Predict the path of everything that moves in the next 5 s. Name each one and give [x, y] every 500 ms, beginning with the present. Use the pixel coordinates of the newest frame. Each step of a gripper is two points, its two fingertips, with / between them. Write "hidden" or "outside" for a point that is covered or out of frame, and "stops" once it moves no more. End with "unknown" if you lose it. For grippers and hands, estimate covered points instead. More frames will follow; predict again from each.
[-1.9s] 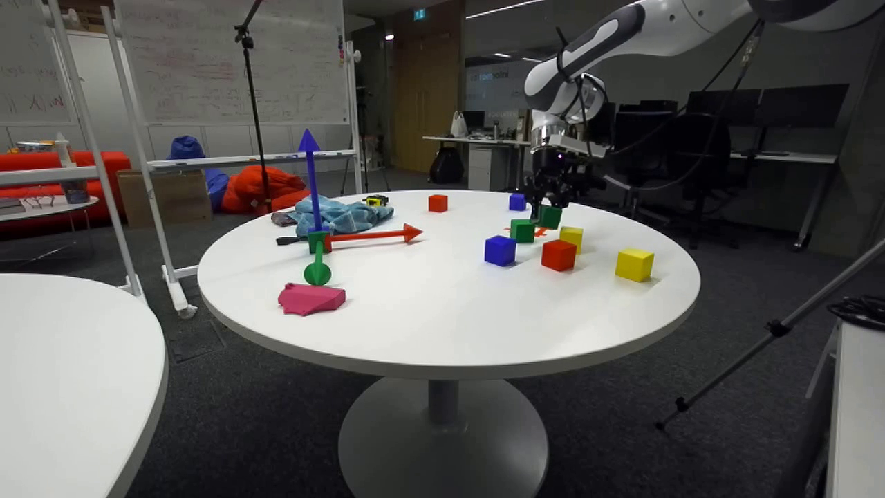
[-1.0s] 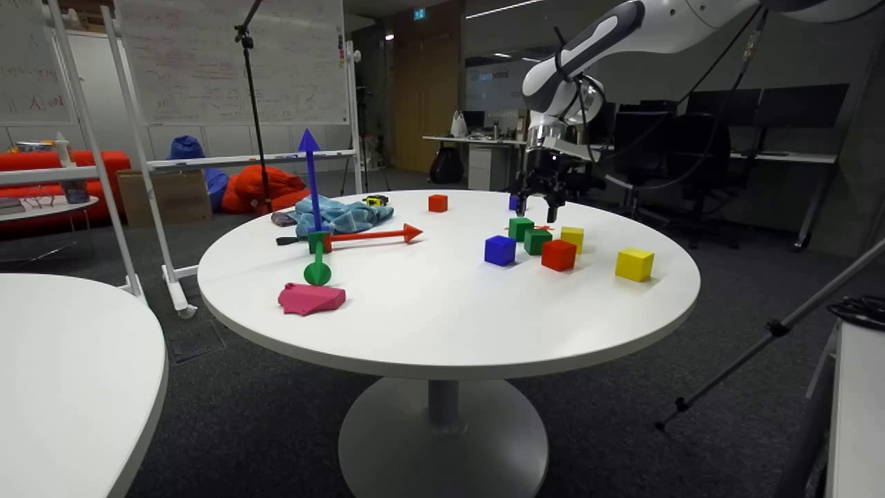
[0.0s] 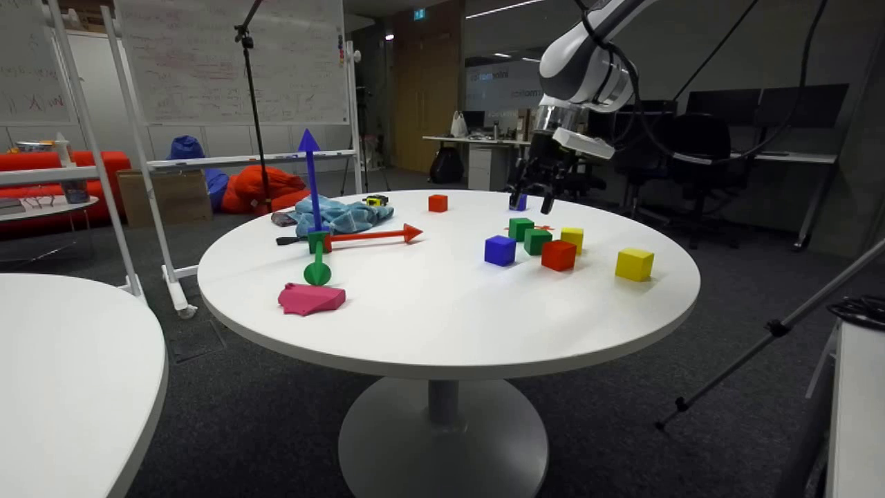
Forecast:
gripper: [542, 213]/[514, 210] [559, 220]/[531, 217] [559, 219]/[531, 216] [553, 210]/[529, 211] [532, 197]/[512, 201] [519, 194]/[500, 197] [510, 209]/[489, 208] [509, 231]/[487, 229] [512, 239]/[488, 235] [511, 241]/[483, 238] [520, 238]/[492, 236]

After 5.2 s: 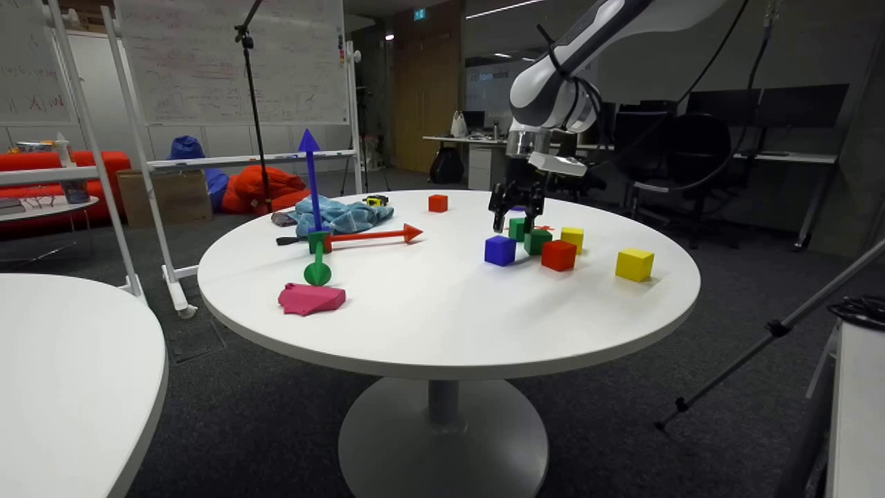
blue cube: [501, 250] [501, 250] [501, 250] [501, 250] [501, 250] [501, 250] [501, 250] [501, 250] [501, 248] [503, 241] [512, 227]
gripper: [525, 233]/[498, 233] [527, 227]/[504, 231] [527, 228]/[504, 233] [526, 229]/[502, 234] [516, 219]/[494, 225] [512, 225]/[491, 231] [507, 233]/[486, 239] [508, 247]/[487, 252] [506, 256]/[491, 260] [505, 247]/[492, 250] [519, 233]/[505, 234]

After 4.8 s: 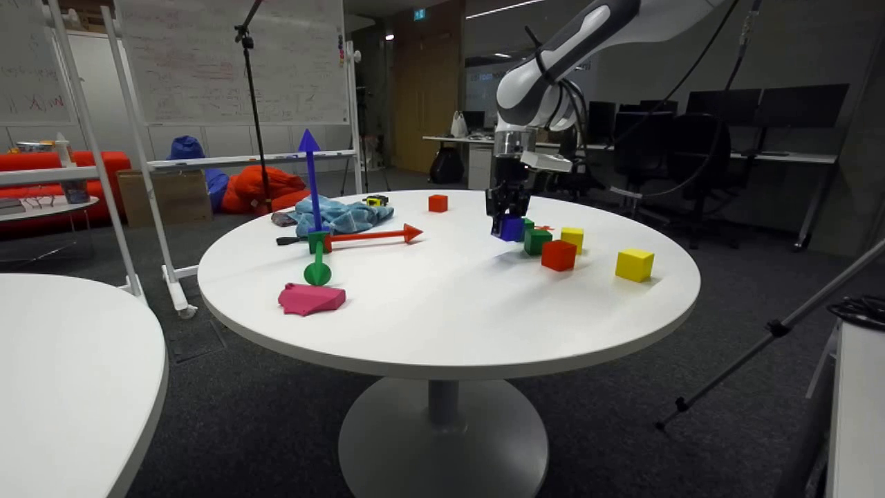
blue cube: [507, 228] [519, 226] [527, 221] [534, 216] [541, 214] [547, 212] [552, 209] [551, 205] [546, 205] [538, 211] [539, 214]
gripper: [511, 235]/[498, 237] [527, 236]/[512, 235] [530, 233]/[513, 230] [537, 227]/[518, 223] [547, 225]/[528, 221] [556, 223]/[536, 220] [559, 220]/[539, 218] [559, 216]/[538, 215] [555, 214]/[534, 213] [546, 220]/[526, 220] [545, 223]/[525, 223]

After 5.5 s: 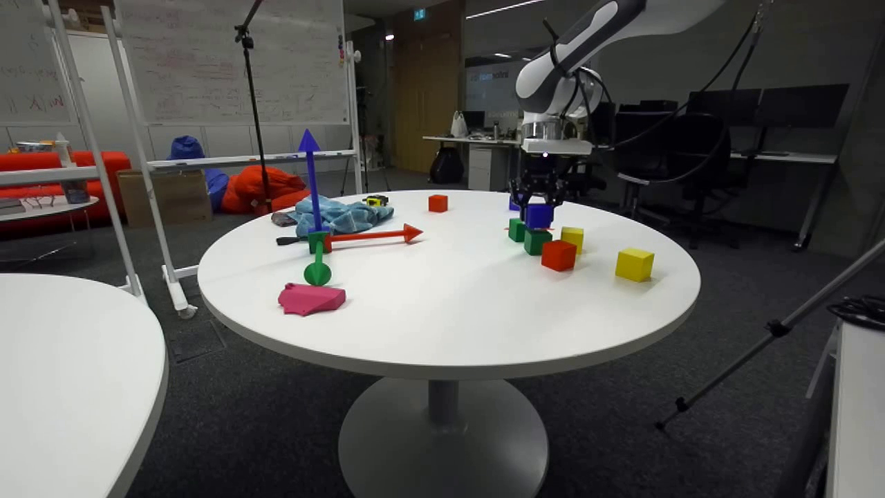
gripper: [546, 225]/[526, 224] [547, 230]/[527, 229] [553, 229]/[523, 229] [555, 226]/[520, 225] [574, 205]/[538, 199] [598, 202]/[560, 194] [598, 203]/[560, 195] [598, 203]/[560, 195] [597, 203]/[560, 194] [596, 196]/[560, 195] [588, 187]/[554, 189]

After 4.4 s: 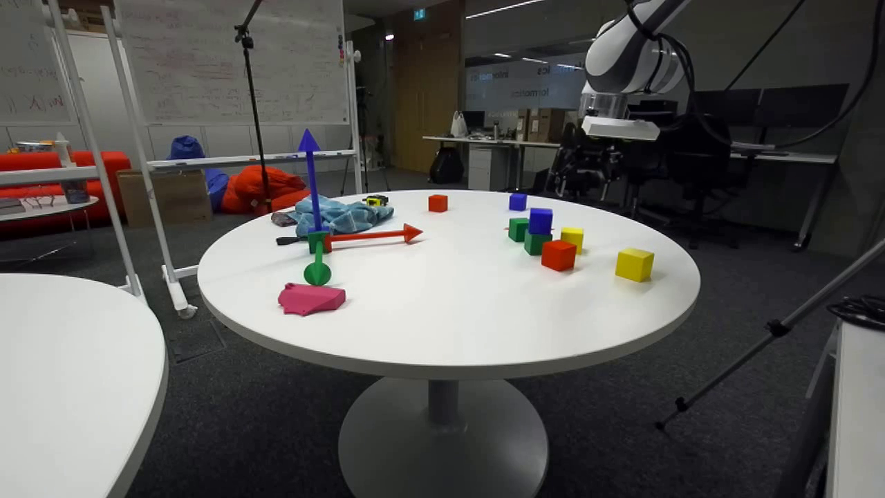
gripper: [597, 198]/[561, 196] [590, 190]/[555, 191] [582, 183]/[553, 189] [578, 190]/[554, 197] [581, 195]/[556, 198] [580, 198]/[555, 202] [573, 223]/[549, 229] [572, 238]/[549, 245] [576, 251]/[553, 259] [573, 258]/[560, 264] [574, 256]/[562, 262]

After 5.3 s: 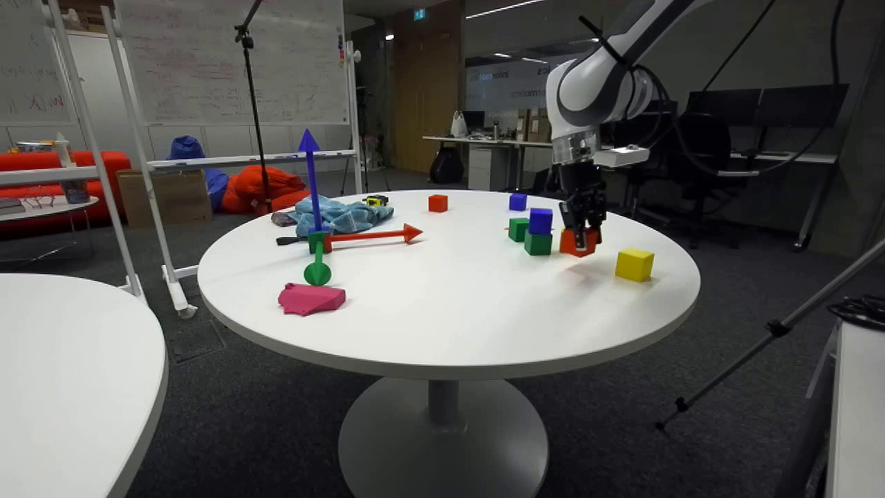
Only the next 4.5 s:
red cube: [578, 242] [609, 216] [605, 185] [579, 160] [565, 171] [551, 183] [546, 191] [546, 192] [541, 189] [541, 198]
gripper: [593, 245]/[581, 251] [629, 222]/[615, 227] [625, 184]/[613, 191] [592, 155]/[581, 163] [569, 163]/[559, 171] [561, 182]/[553, 189] [560, 191]/[554, 199] [561, 191]/[555, 199] [555, 187]/[550, 194] [551, 196]/[549, 203]

